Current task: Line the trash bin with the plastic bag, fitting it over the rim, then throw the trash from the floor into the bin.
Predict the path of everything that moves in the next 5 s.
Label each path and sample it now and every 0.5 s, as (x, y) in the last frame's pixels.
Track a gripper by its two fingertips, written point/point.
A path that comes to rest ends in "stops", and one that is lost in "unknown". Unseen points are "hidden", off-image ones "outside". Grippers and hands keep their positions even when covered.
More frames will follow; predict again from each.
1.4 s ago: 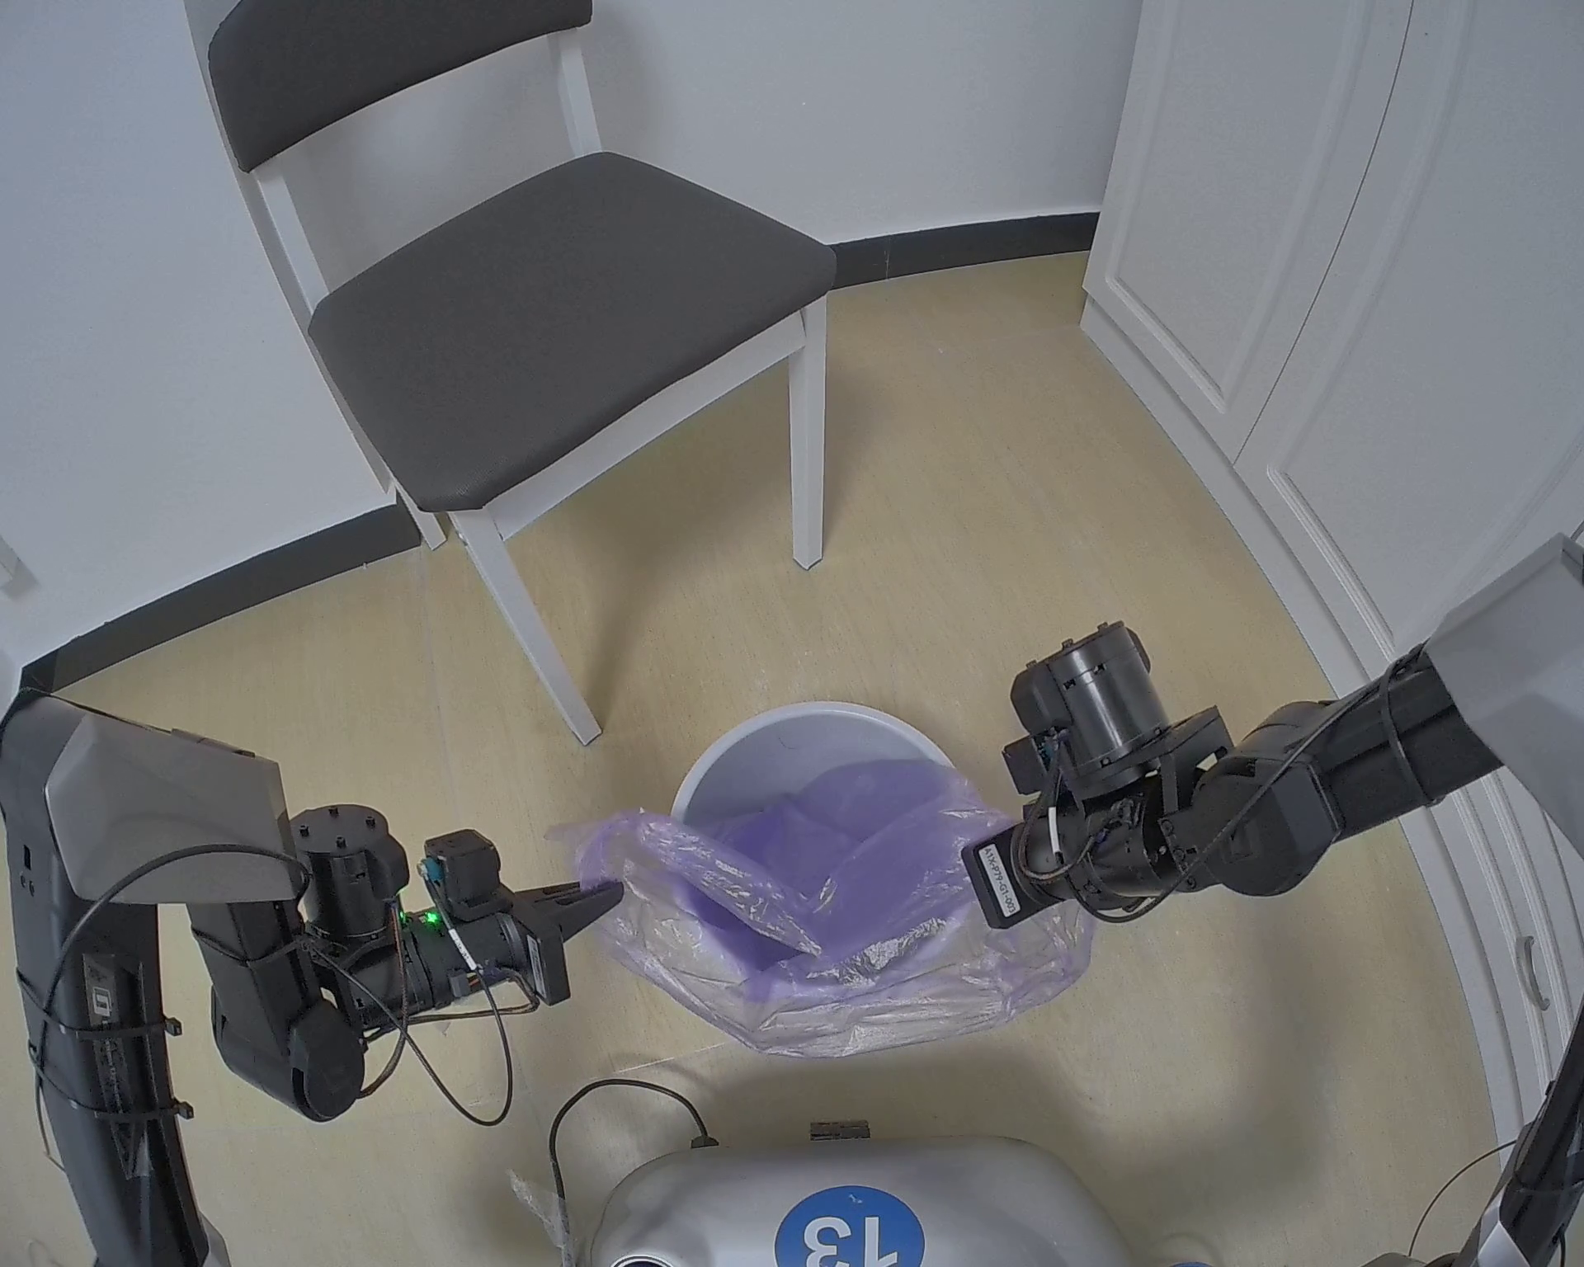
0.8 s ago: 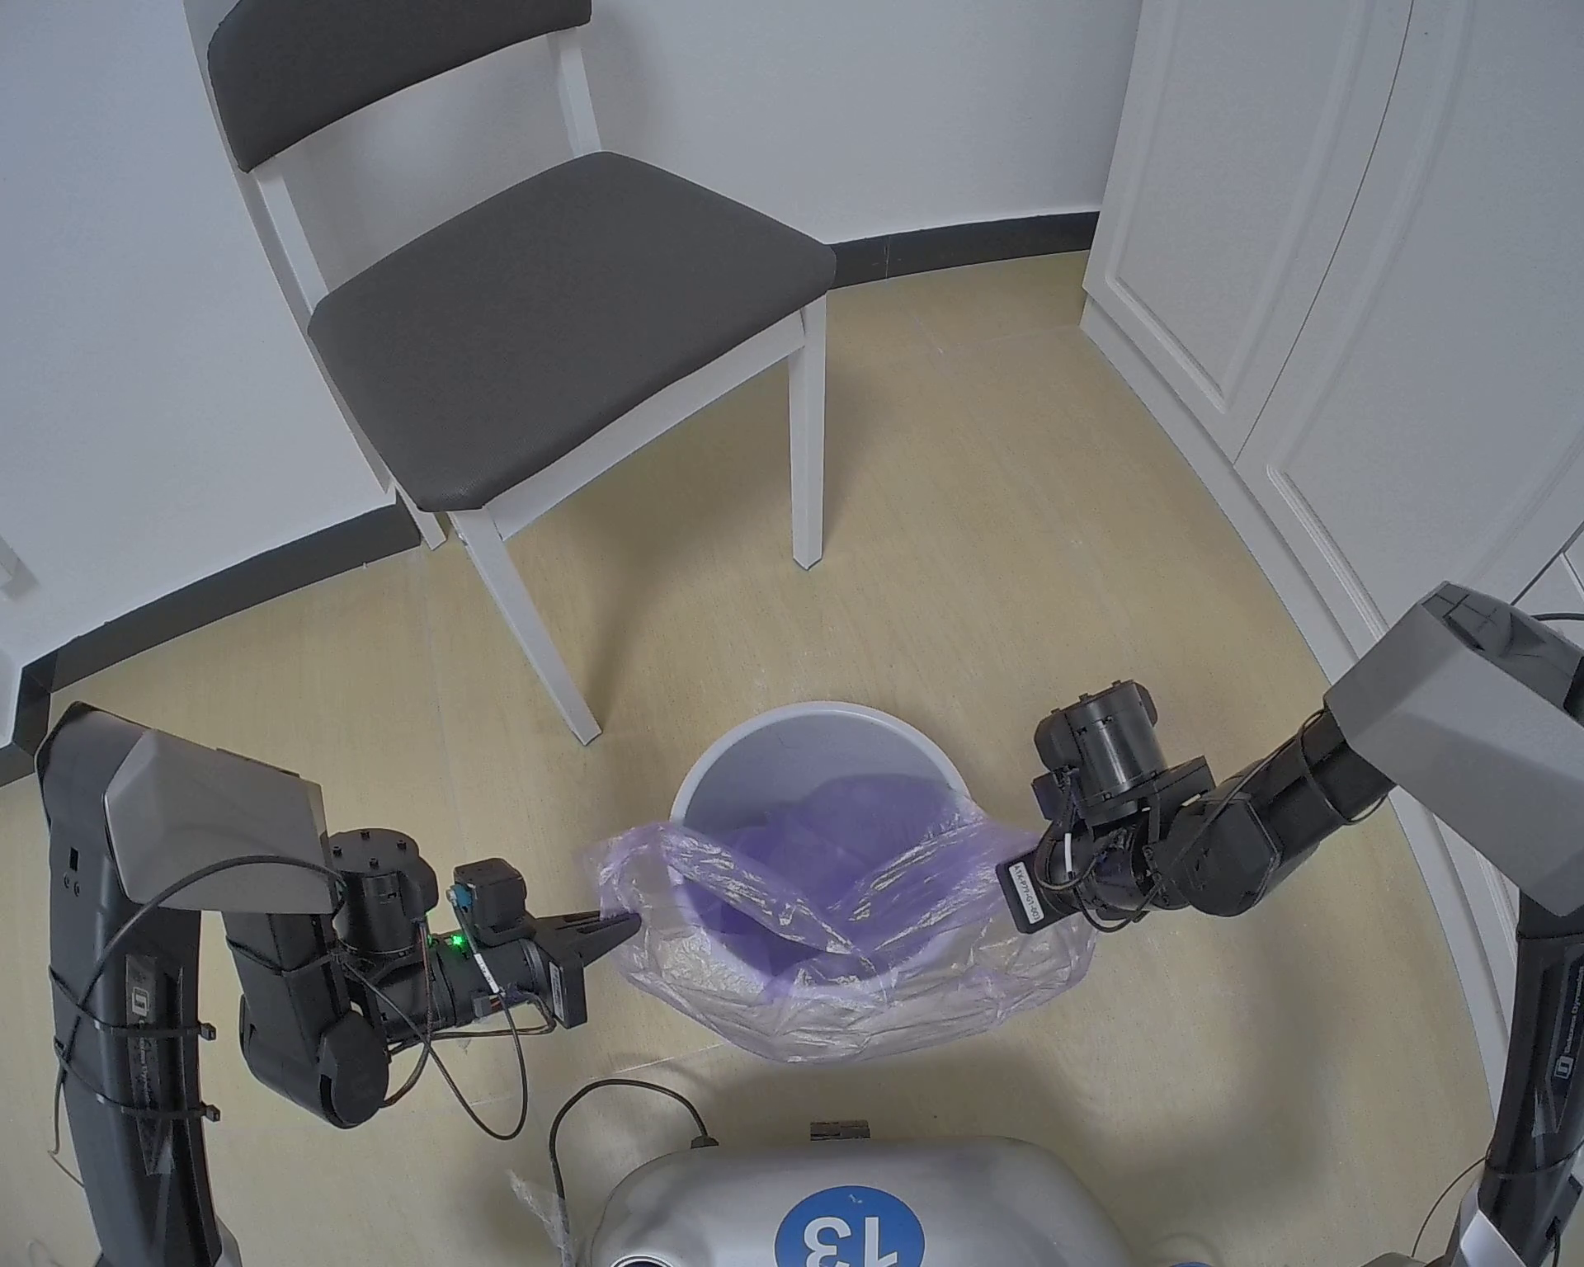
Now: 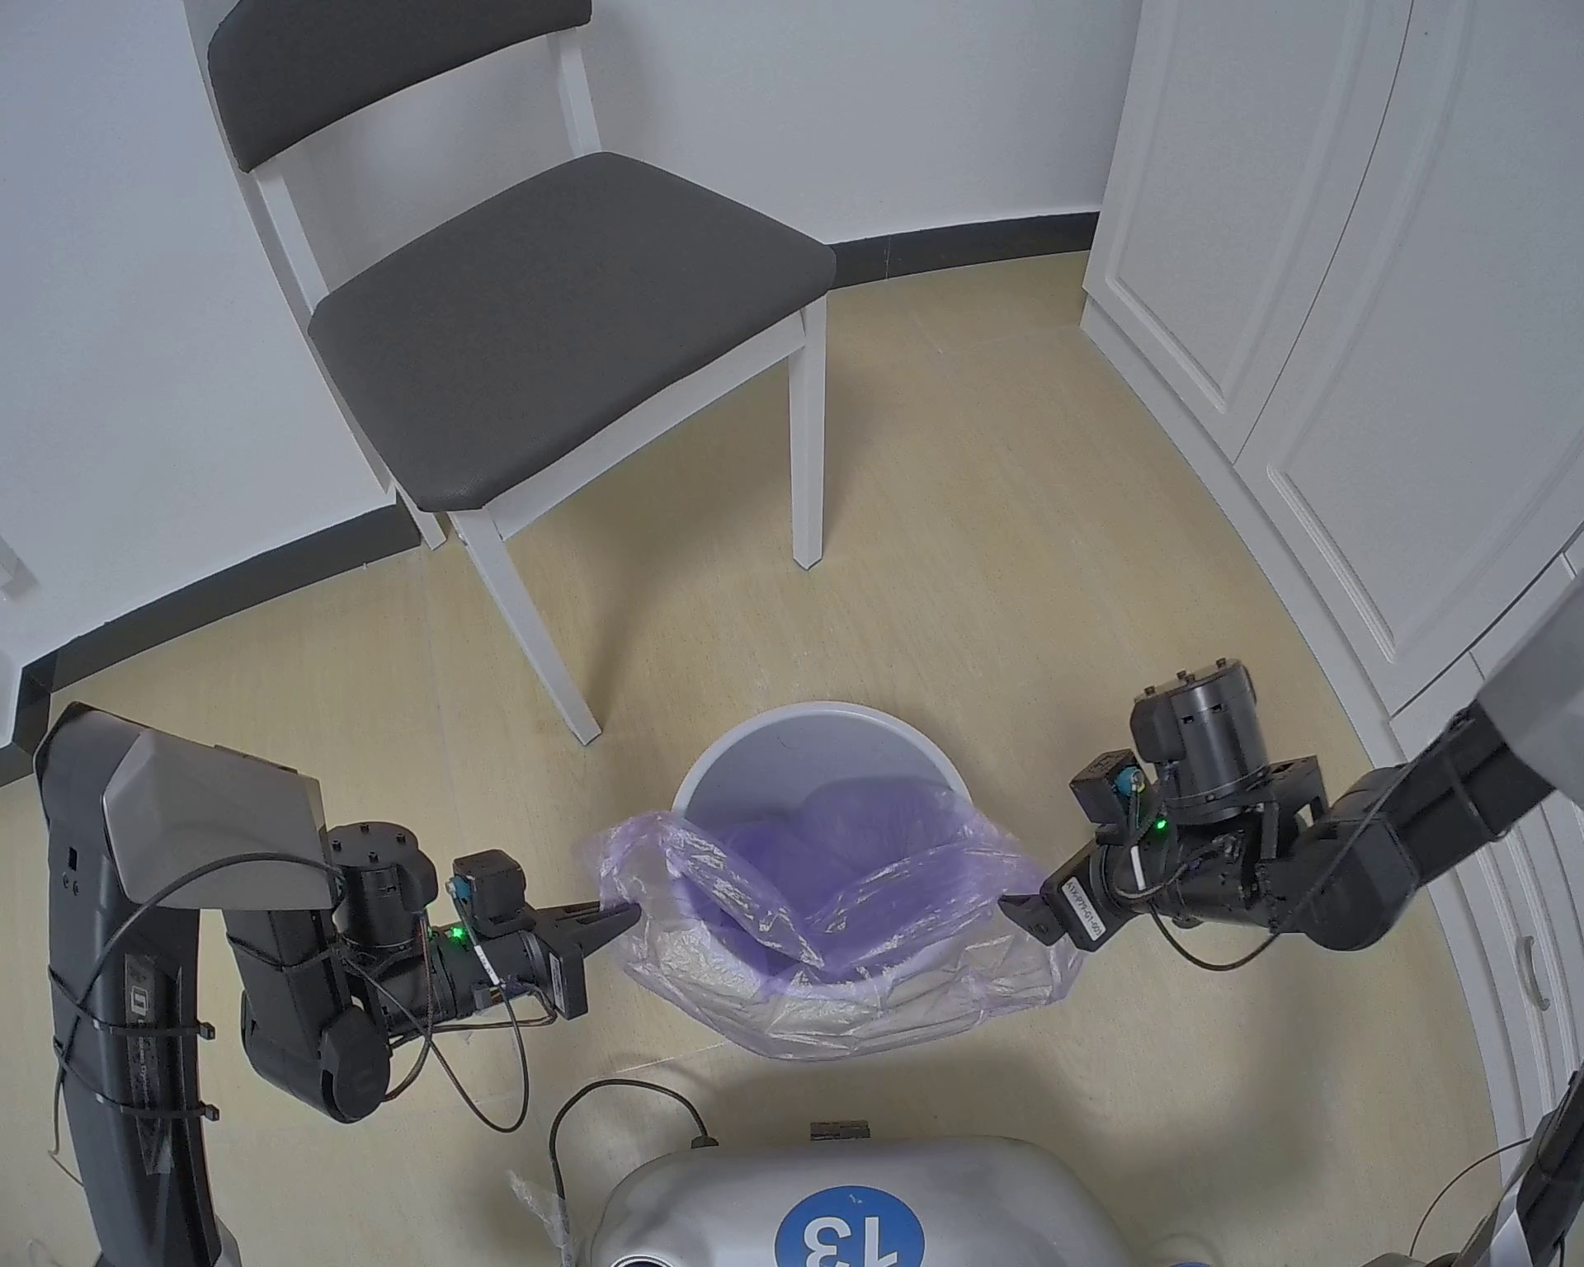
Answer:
translucent purple plastic bag: (832, 921) (832, 921) (833, 922) (834, 923) (835, 920) (837, 910) (839, 872) (840, 870) (840, 884) (839, 893) (839, 897)
robot's left gripper: (636, 915)/(640, 918) (635, 915)/(639, 918) (613, 902)/(652, 931) (588, 885)/(667, 941) (587, 884)/(666, 939) (579, 875)/(658, 930) (562, 859)/(641, 911) stops
robot's right gripper: (1004, 899)/(1104, 811) (804, 885)/(917, 783) (743, 911)/(839, 816) (744, 931)/(834, 836) (791, 889)/(799, 881) (814, 784)/(819, 780) (792, 680)/(796, 676) (746, 706)/(840, 629) (792, 770)/(876, 670) (847, 877)/(917, 756) (886, 845)/(915, 794)

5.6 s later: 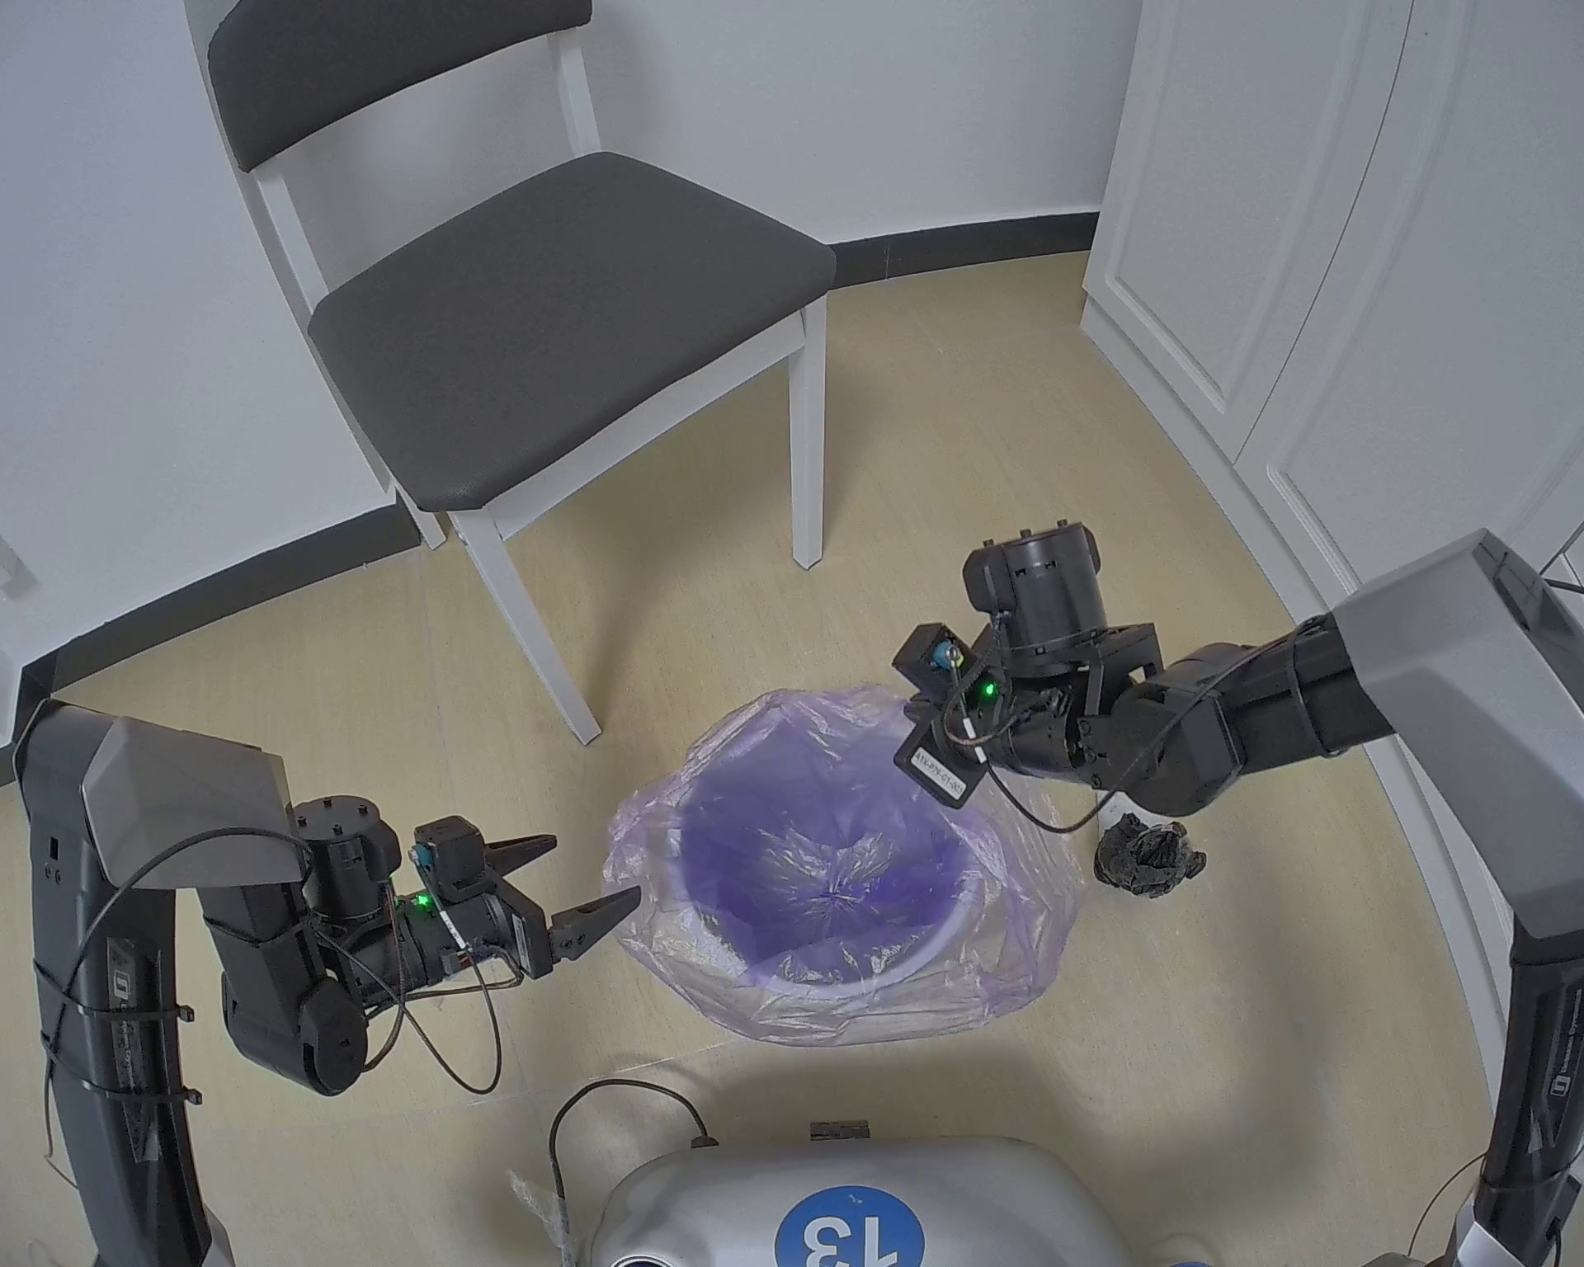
translucent purple plastic bag: (844, 866) (841, 836) (841, 841) (840, 845) (839, 849) (838, 840) (837, 831) (837, 839) (839, 854) stops
robot's left gripper: (559, 848)/(639, 902) (558, 846)/(638, 900) (554, 824)/(635, 878) (554, 783)/(649, 823) (559, 793)/(658, 838) (552, 797)/(649, 842) (547, 780)/(645, 819) (546, 778)/(644, 810) (547, 805)/(643, 838) (536, 800)/(633, 833) (533, 793)/(631, 832)
robot's right gripper: (911, 697)/(915, 693) (897, 652)/(915, 631) (872, 665)/(951, 572) (882, 753)/(949, 639) (942, 738)/(1006, 625) (955, 718)/(1022, 614) (950, 710)/(1017, 613) (961, 729)/(1026, 637) (964, 752)/(1026, 661) (967, 739)/(1032, 648) (982, 724)/(1052, 619)

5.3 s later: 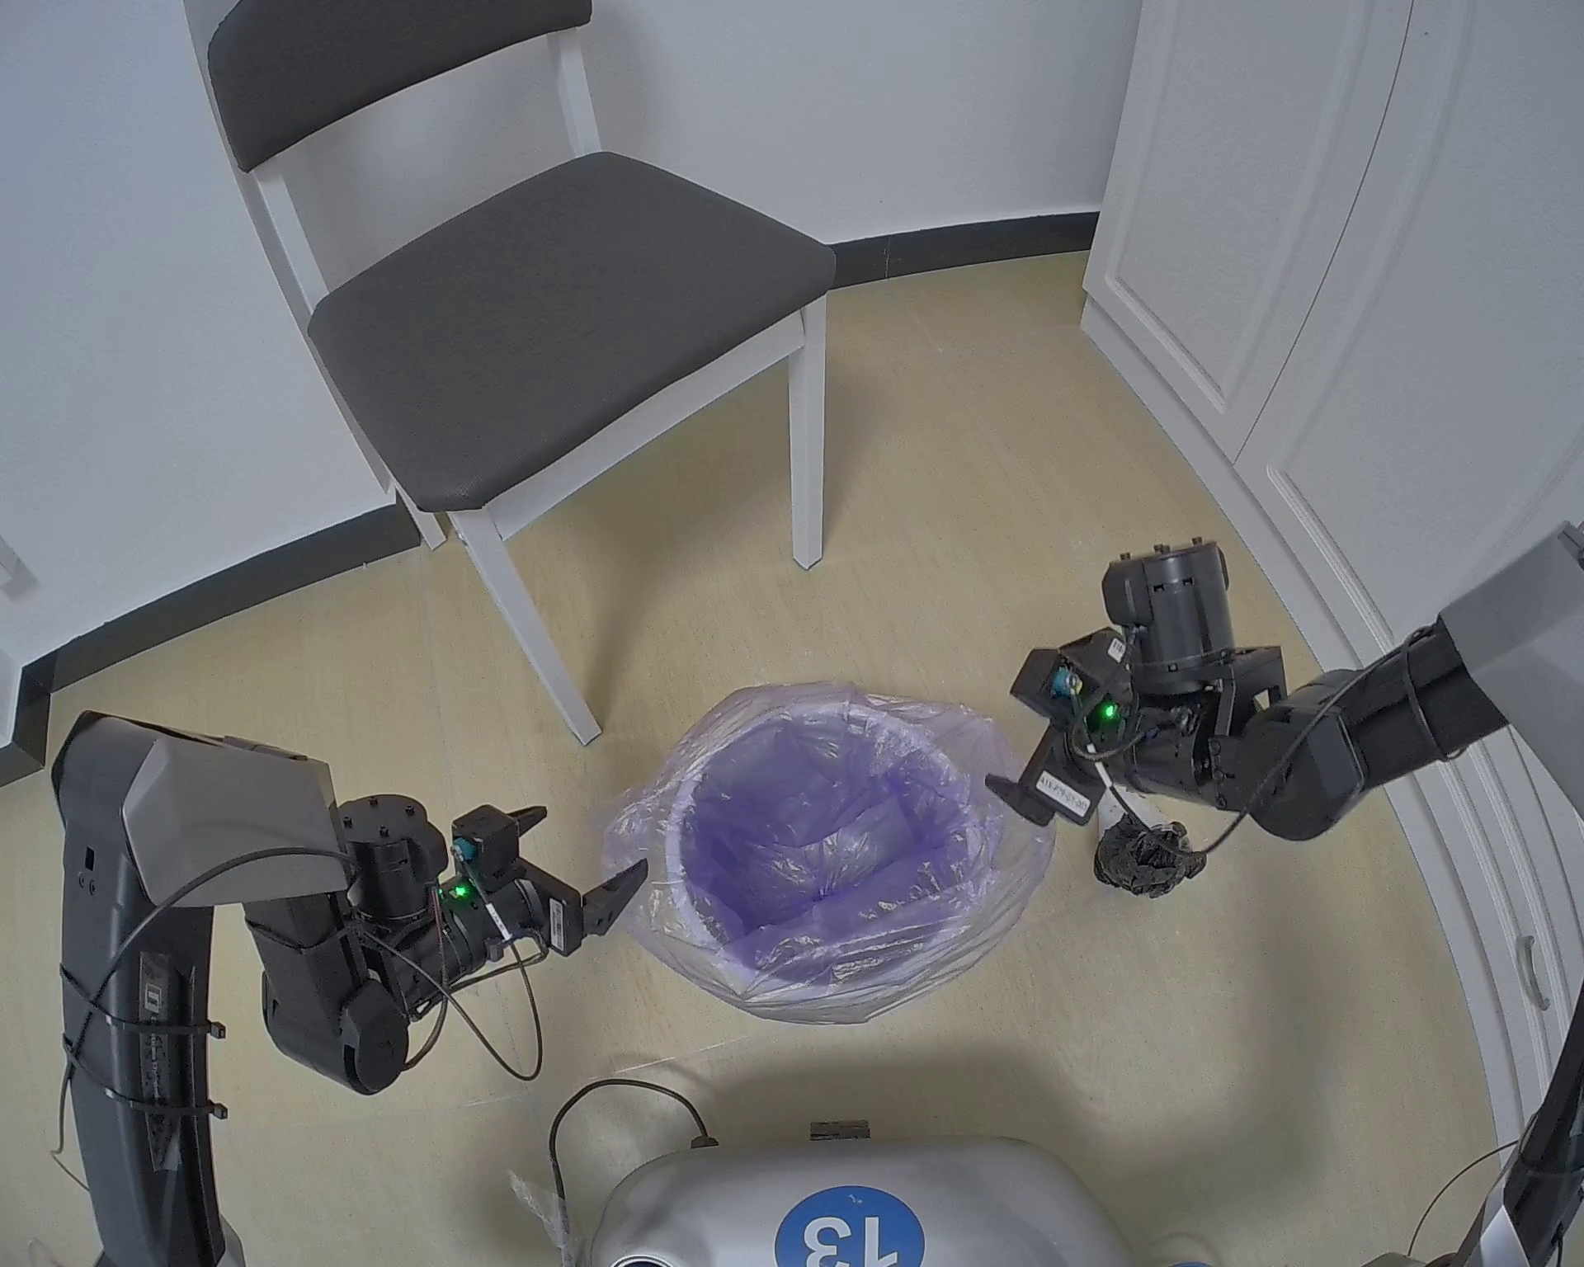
robot's left gripper: (550, 822)/(645, 879) (557, 866)/(647, 927) (566, 883)/(655, 945) (572, 895)/(659, 956) (563, 884)/(650, 946) (539, 856)/(623, 920) (540, 830)/(625, 895) (570, 856)/(658, 915) (578, 864)/(668, 915) (587, 876)/(677, 926) (586, 882)/(675, 931)
robot's right gripper: (995, 790)/(1060, 672) (1019, 906)/(1072, 780) (995, 920)/(1047, 803) (992, 935)/(1042, 830) (1059, 907)/(1109, 779) (1062, 805)/(1131, 674) (982, 861)/(1042, 744) (987, 885)/(1045, 774) (980, 886)/(1039, 782) (960, 891)/(1019, 796) (961, 902)/(1022, 808)

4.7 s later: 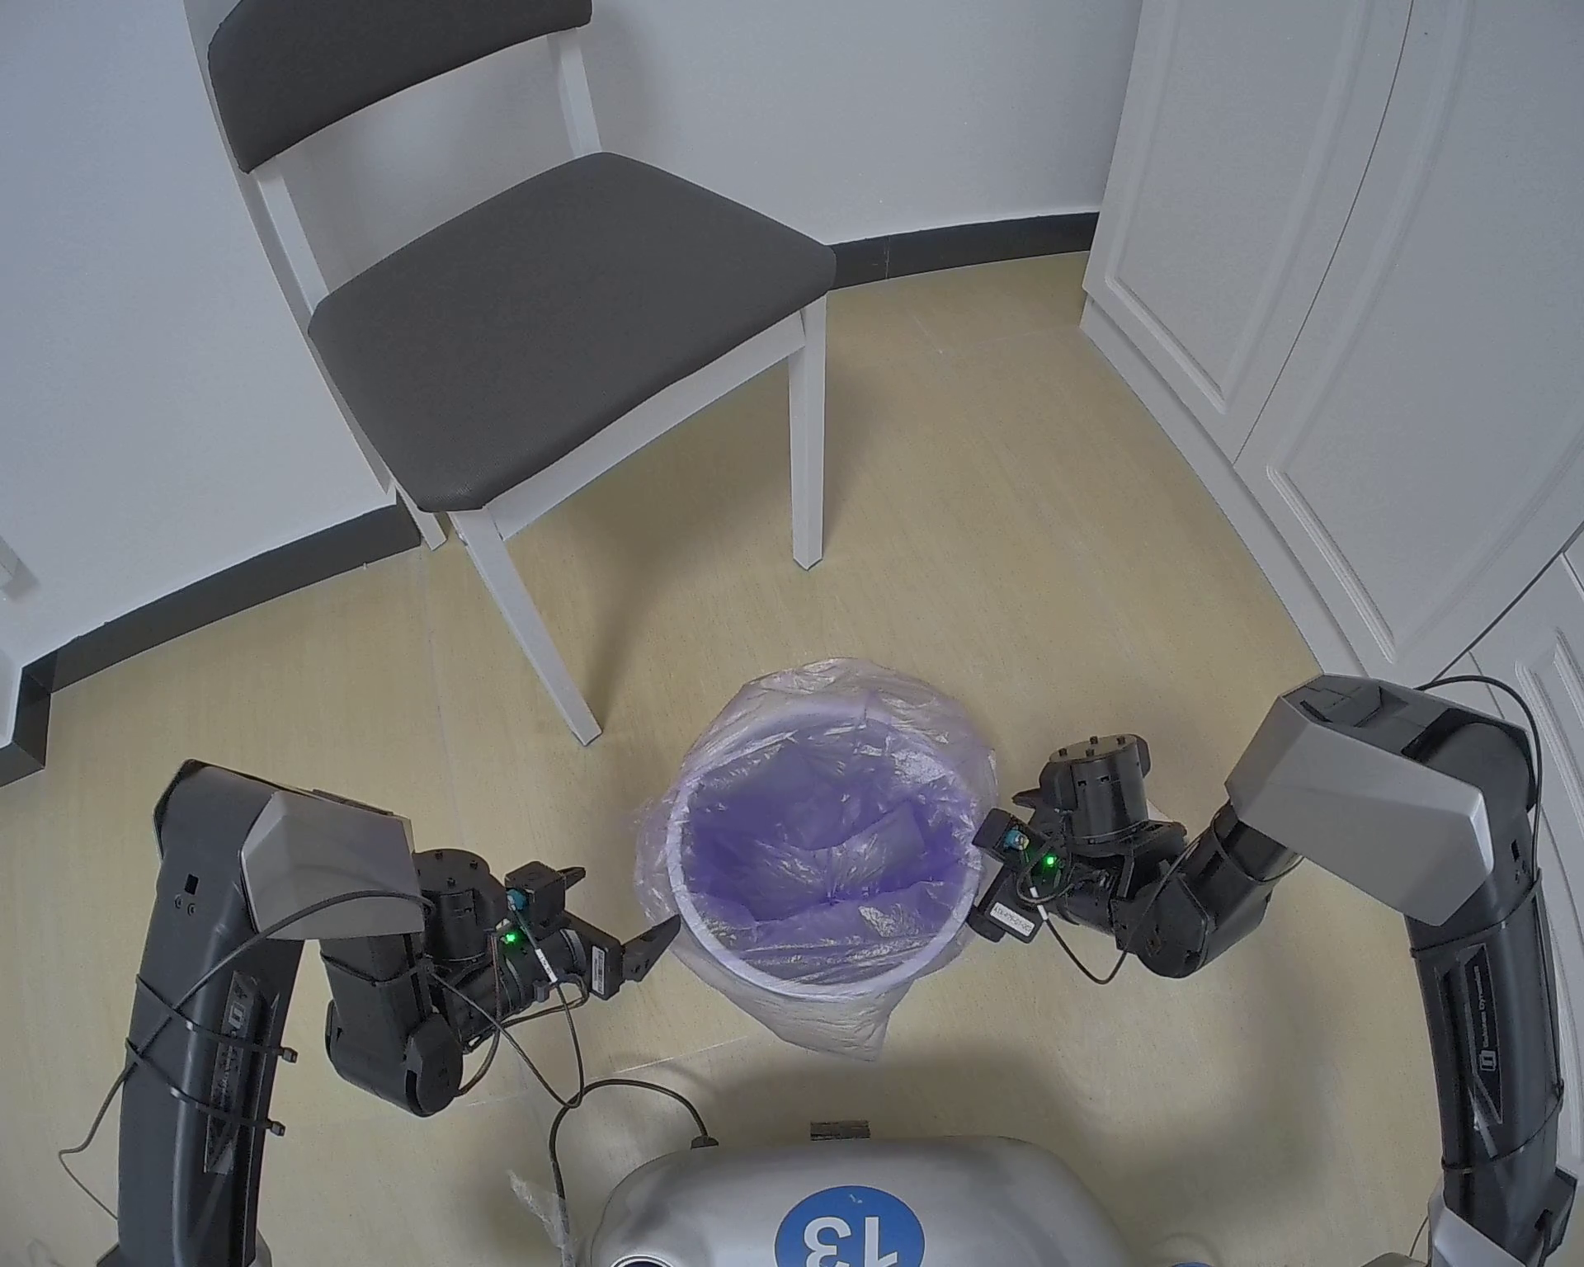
translucent purple plastic bag: (822, 851) (826, 853) (830, 856) (832, 856) (832, 856) (828, 871) (844, 895) (857, 893) stops
round white trash bin: (824, 849) (824, 849) (824, 849) (824, 849) (824, 849) (818, 861) (842, 891) (861, 896) stops
robot's left gripper: (588, 880)/(678, 929) (576, 873)/(667, 922) (553, 836)/(648, 889) (552, 826)/(649, 880) (560, 832)/(656, 885) (587, 858)/(684, 898) (595, 872)/(690, 908) (568, 835)/(666, 868) (558, 819)/(657, 852) stops
robot's right gripper: (956, 898)/(1015, 805) (975, 891)/(1038, 793) (1026, 842)/(1113, 748) (1027, 777)/(1134, 728) (971, 723)/(1078, 712) (945, 761)/(1045, 752) (938, 784)/(1034, 776) (965, 718)/(1063, 709) (933, 716)/(1041, 688) (864, 732)/(973, 683) (864, 707)/(967, 664)

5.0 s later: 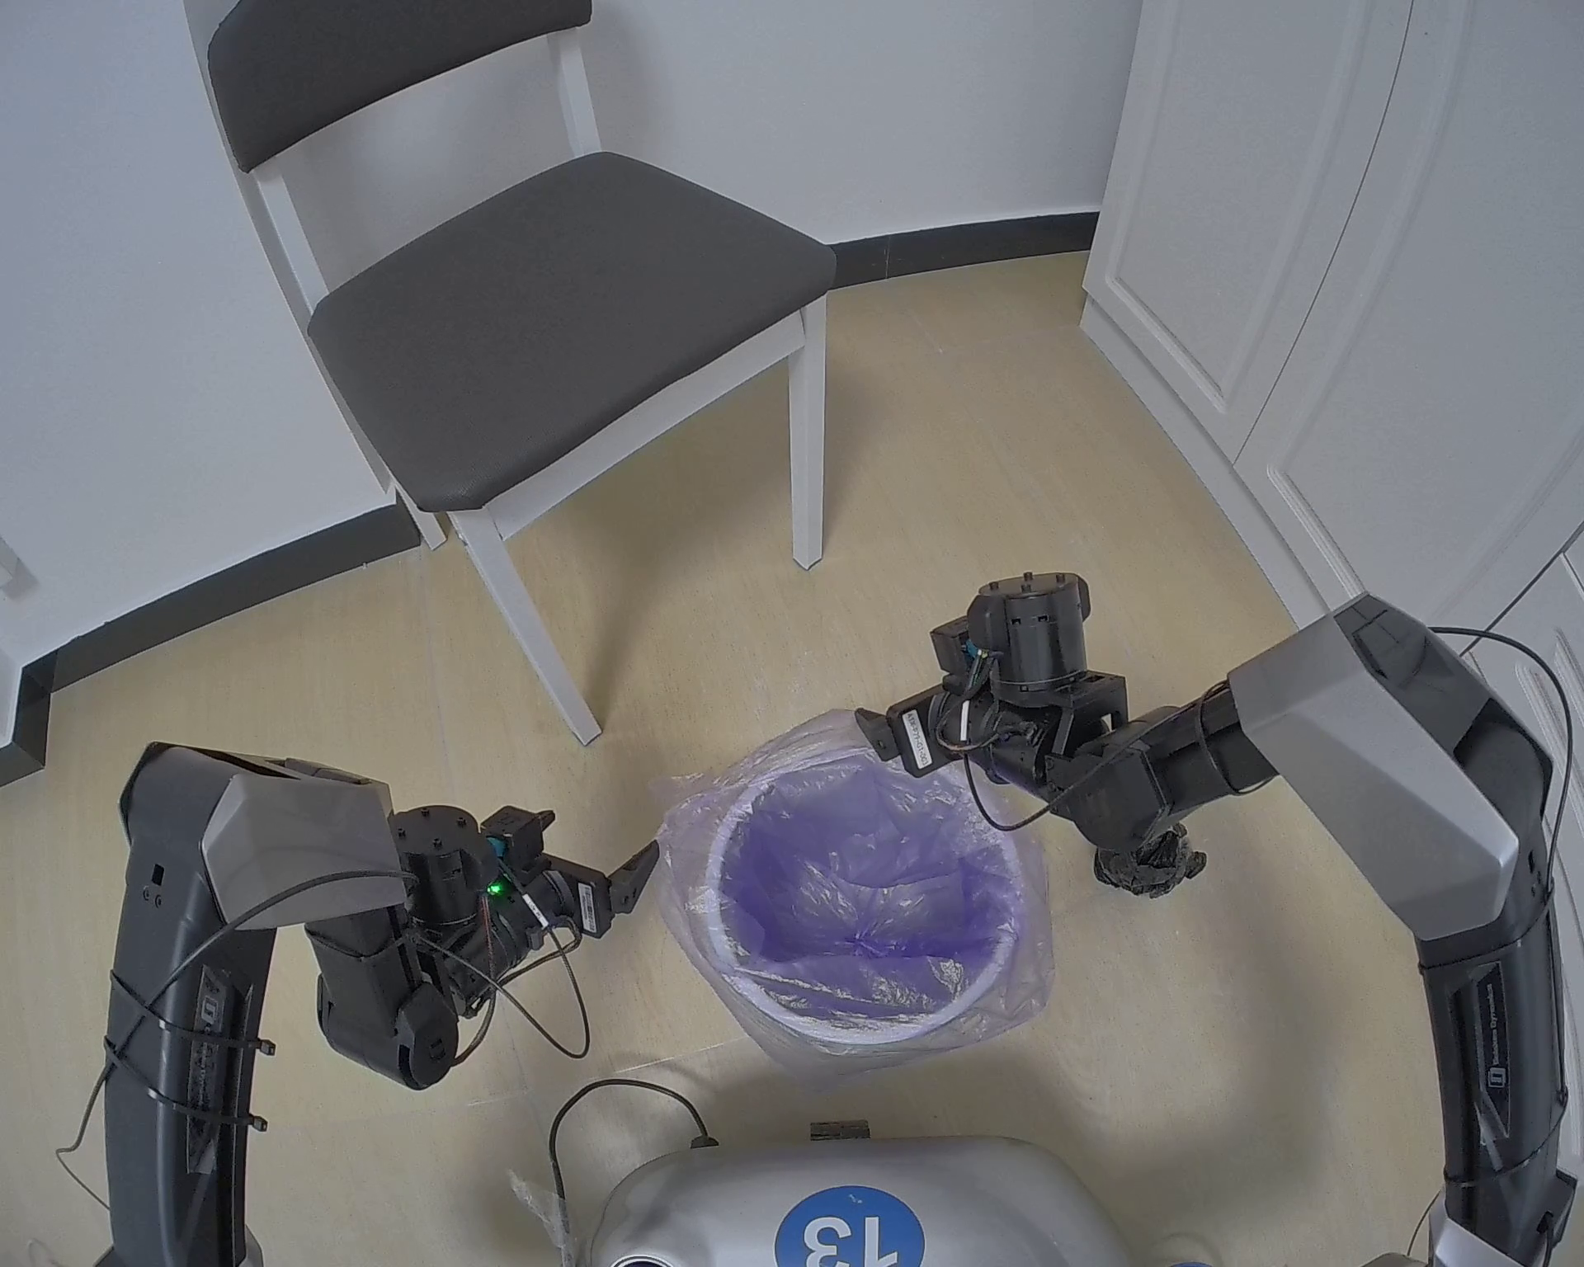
round white trash bin: (864, 896) (864, 896) (864, 896) (864, 896) (864, 896) (864, 896) (864, 874) stops
robot's right gripper: (863, 708)/(966, 665) (868, 669)/(969, 638) (979, 742)/(1078, 695) (1060, 916)/(1155, 844) (1043, 1060)/(1131, 977) (1009, 1002)/(1094, 927) (995, 853)/(1080, 789) (1064, 869)/(1151, 804) (1120, 886)/(1216, 849) (1122, 894)/(1210, 878) (1119, 931)/(1205, 915)

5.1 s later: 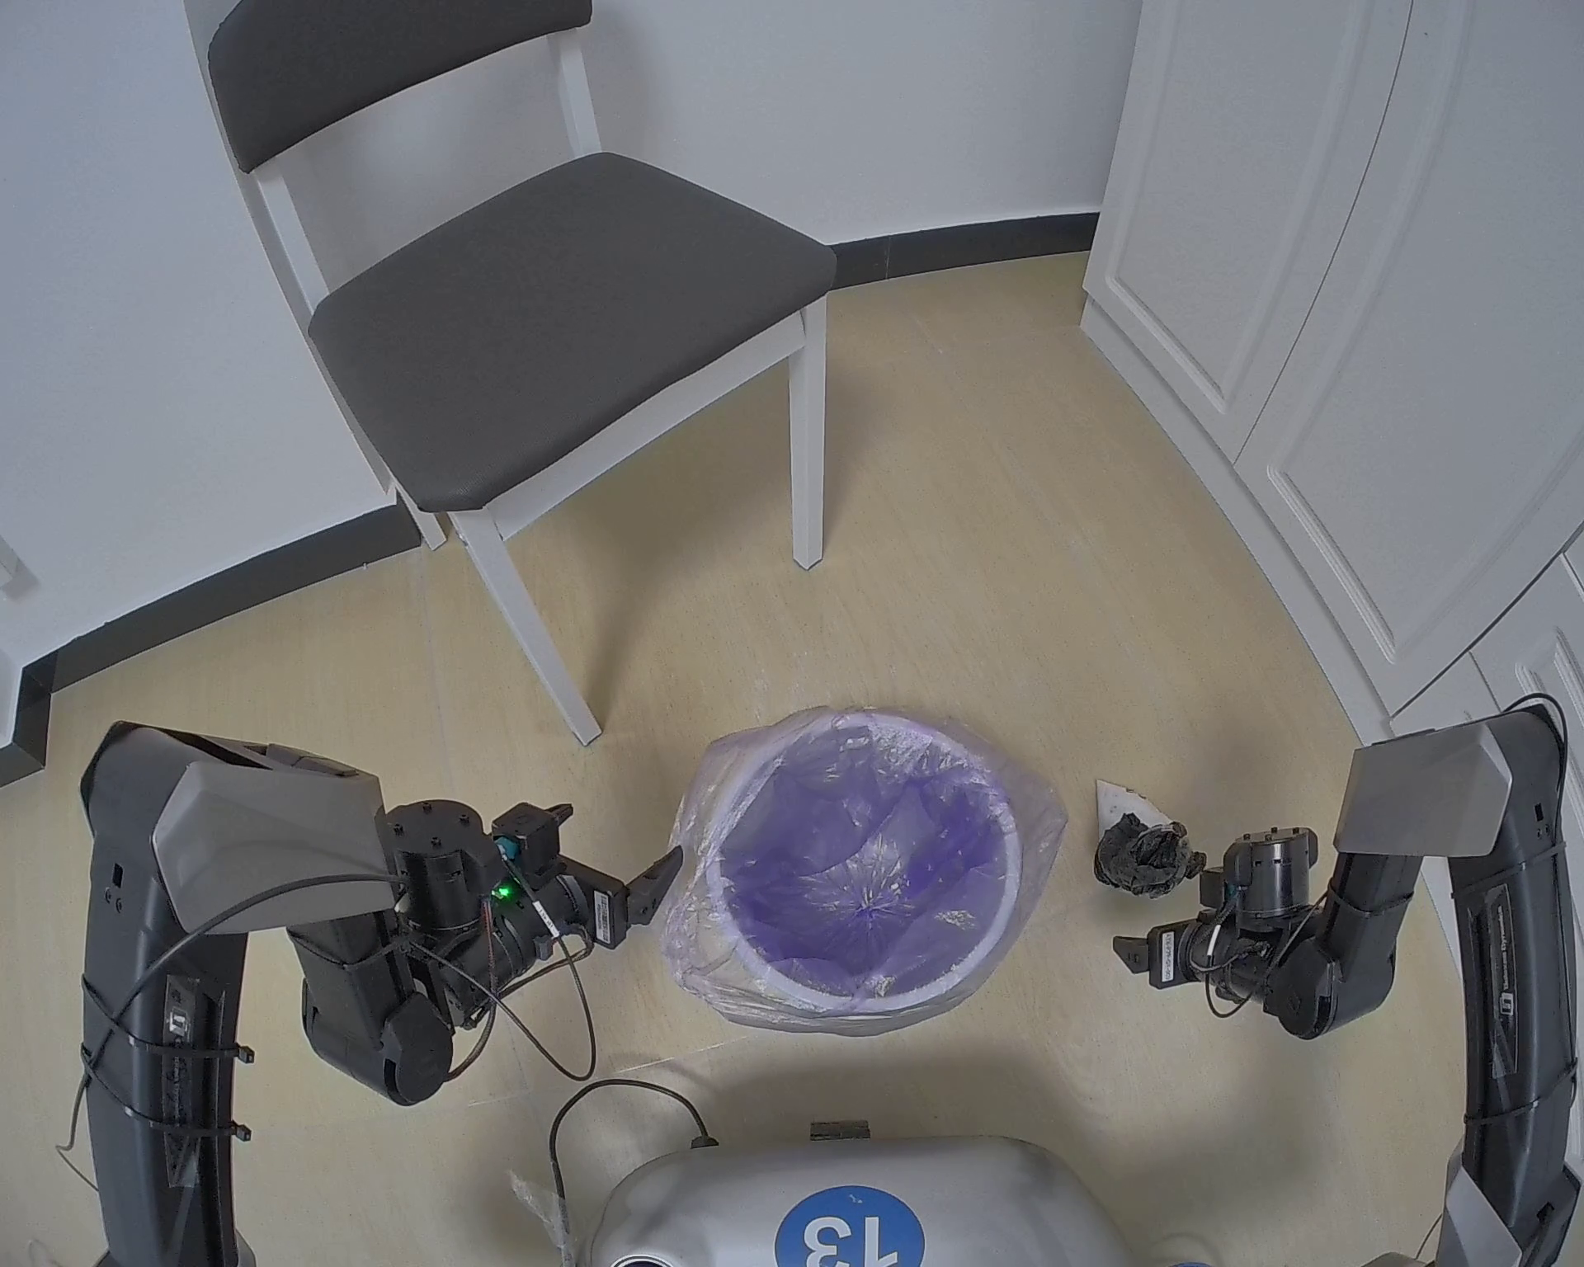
crumpled black and white trash: (1146, 844) (1144, 843) (1139, 830) (1115, 784) (943, 725) (860, 767) (865, 869) (883, 901) (869, 888) (859, 892) (845, 907)
robot's left gripper: (576, 815)/(680, 860) (573, 821)/(676, 864) (575, 830)/(677, 873) (574, 830)/(676, 873) (561, 809)/(665, 850) (540, 784)/(644, 824) stops
robot's right gripper: (1118, 946)/(1205, 930) (1090, 864)/(1175, 855) (1134, 849)/(1138, 849) (1138, 727)/(1143, 726) (948, 679)/(955, 676) (836, 793)/(842, 789) (871, 885)/(876, 881) (881, 878)/(887, 873) (861, 871)/(866, 867) (856, 877)/(861, 874) (808, 912)/(906, 840)

